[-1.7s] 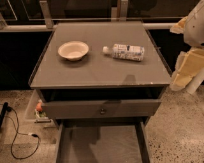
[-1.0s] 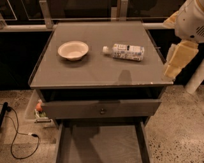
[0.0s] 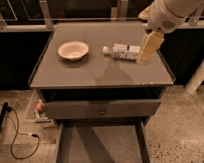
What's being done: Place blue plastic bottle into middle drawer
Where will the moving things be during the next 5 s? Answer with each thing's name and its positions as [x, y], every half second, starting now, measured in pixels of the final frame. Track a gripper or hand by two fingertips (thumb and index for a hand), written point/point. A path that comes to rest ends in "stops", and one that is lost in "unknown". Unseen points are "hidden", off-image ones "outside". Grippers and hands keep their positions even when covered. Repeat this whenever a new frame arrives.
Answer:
clear plastic bottle with blue label: [124, 52] [124, 52] [124, 52] [124, 52] [124, 52] [124, 52] [123, 53] [123, 54] [123, 55] [124, 56] [128, 59]
robot gripper: [139, 63]/[139, 16] [135, 66]/[138, 24] [131, 66]/[136, 28] [128, 65]/[133, 30] [127, 67]/[130, 34] [127, 68]/[129, 37] [126, 65]/[127, 42] [125, 62]/[125, 46] [126, 61]/[126, 47] [127, 61]/[127, 47] [132, 65]/[131, 50]

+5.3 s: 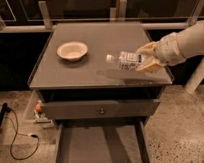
clear plastic bottle with blue label: [133, 62] [141, 80] [145, 97] [143, 109] [134, 130] [128, 145] [126, 145] [122, 142] [119, 141] [116, 143] [112, 145]
small pinkish can: hidden hidden hidden hidden hidden hidden hidden [179, 71] [201, 62] hidden hidden
robot gripper: [137, 70]/[136, 52] [146, 91]/[146, 70] [149, 108]/[150, 86] [148, 121]/[148, 100] [138, 141]/[140, 121] [131, 156]/[133, 137] [129, 156]/[131, 138] [125, 152]/[128, 136] [121, 150]/[125, 135] [119, 151]/[122, 136] [114, 153]/[118, 139]
human hand: outside outside outside outside outside [170, 86]/[169, 83] [171, 84]/[169, 82] [180, 74]/[175, 70] [203, 62]/[200, 57] outside outside

